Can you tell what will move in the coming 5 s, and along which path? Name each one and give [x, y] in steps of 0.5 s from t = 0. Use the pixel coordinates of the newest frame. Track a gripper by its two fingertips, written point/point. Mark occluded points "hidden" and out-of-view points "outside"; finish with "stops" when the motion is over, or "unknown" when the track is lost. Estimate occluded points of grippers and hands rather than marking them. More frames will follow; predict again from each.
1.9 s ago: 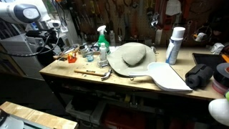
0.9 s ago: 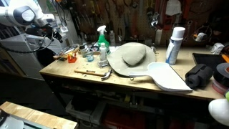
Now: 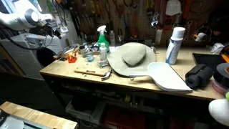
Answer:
small silver metal can: [85, 48] [85, 48] [85, 48] [85, 48] [85, 48] [85, 48] [85, 48] [85, 48] [82, 45] [72, 33] [79, 33]
gripper: [61, 38]/[53, 37] [69, 32]/[61, 32] [83, 26]/[77, 28] [85, 32]/[79, 34] [83, 40]/[77, 40] [85, 43]/[80, 43] [87, 45]/[83, 45] [86, 47]/[85, 47] [86, 42]/[86, 42] [76, 30]/[76, 30] [81, 31]/[81, 31]

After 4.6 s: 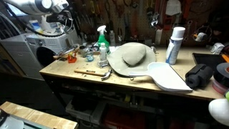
small silver metal can: [70, 31] [81, 34] [88, 45] [93, 42] [96, 35] [117, 49] [129, 60] [127, 69] [124, 78] [111, 81] [108, 80]
gripper: [74, 29]/[73, 29] [87, 33]/[86, 33] [95, 44]/[95, 44] [99, 41]/[99, 41] [101, 35]/[101, 35] [129, 34]/[129, 34] [132, 62]/[132, 62] [135, 64]/[134, 64] [131, 75]/[130, 75] [118, 80]/[118, 80] [116, 80]/[115, 80]

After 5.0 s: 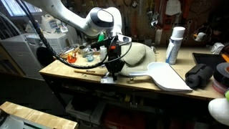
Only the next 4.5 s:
small silver metal can: [108, 80] [111, 77] [113, 75] [115, 75] [118, 71] [124, 72] [125, 78] [120, 77] [118, 76] [117, 77]
beige wide-brimmed hat: [132, 59] [132, 59] [132, 59] [133, 58] [135, 55] stops
gripper: [116, 80]/[115, 80] [113, 78]/[112, 78] [118, 76]/[118, 76] [118, 77]/[118, 77] [121, 73]/[121, 73] [131, 74]/[131, 73] [130, 79]/[130, 78] [125, 78]/[125, 78] [123, 76]/[122, 76] [124, 76]/[120, 74]

